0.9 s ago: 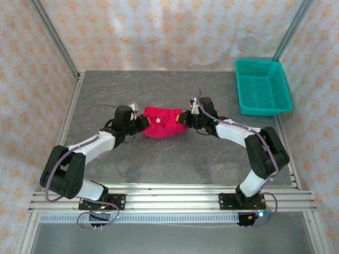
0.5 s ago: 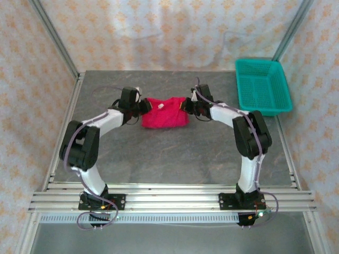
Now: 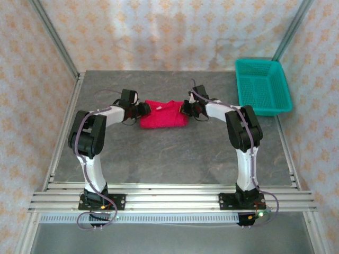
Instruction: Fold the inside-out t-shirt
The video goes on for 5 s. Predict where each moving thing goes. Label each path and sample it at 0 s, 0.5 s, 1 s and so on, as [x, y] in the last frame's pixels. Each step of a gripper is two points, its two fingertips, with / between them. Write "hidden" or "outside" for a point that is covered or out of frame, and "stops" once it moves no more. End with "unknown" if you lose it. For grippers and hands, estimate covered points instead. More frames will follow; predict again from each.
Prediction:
red t-shirt: [164, 114] [164, 114] [167, 114] [171, 114] [172, 114] [169, 113] [166, 113] [153, 110] [140, 106] [139, 106] [133, 105]
robot's left gripper: [144, 112]/[149, 110] [134, 97]/[142, 93] [151, 114]/[157, 111] [147, 100]/[154, 97] [152, 105]/[161, 101] [125, 109]/[143, 104] [119, 118]/[138, 113] [109, 129]/[127, 121] [116, 125]/[133, 119] [139, 106]/[154, 101] [125, 107]/[137, 100]
robot's right gripper: [181, 111]/[182, 111] [183, 104]/[187, 107] [178, 113]/[180, 116] [179, 107]/[185, 113] [182, 105]/[185, 109] [175, 101]/[185, 106] [163, 116]/[173, 116] [128, 106]/[138, 108] [140, 97]/[151, 102] [172, 101]/[184, 106] [176, 107]/[188, 111]

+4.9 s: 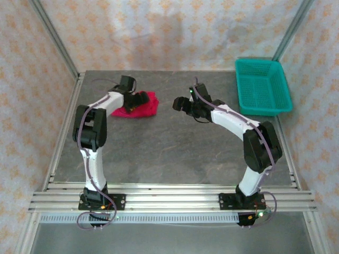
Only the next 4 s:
red t-shirt: [134, 105] [127, 102] [120, 98] [113, 94] stops
robot's left gripper: [134, 107]/[146, 101] [114, 103]/[128, 99] [112, 98]/[124, 90] [109, 89]/[123, 79] [109, 93]/[129, 91] [107, 116]/[126, 116] [103, 121]/[121, 120] [101, 120]/[119, 118] [101, 120]/[119, 118]
robot's right gripper: [176, 106]/[188, 110] [187, 113]/[201, 117] [197, 118]/[212, 122] [203, 112]/[223, 115] [237, 116]/[257, 121] [236, 117]/[254, 122] [234, 116]/[252, 122] stops

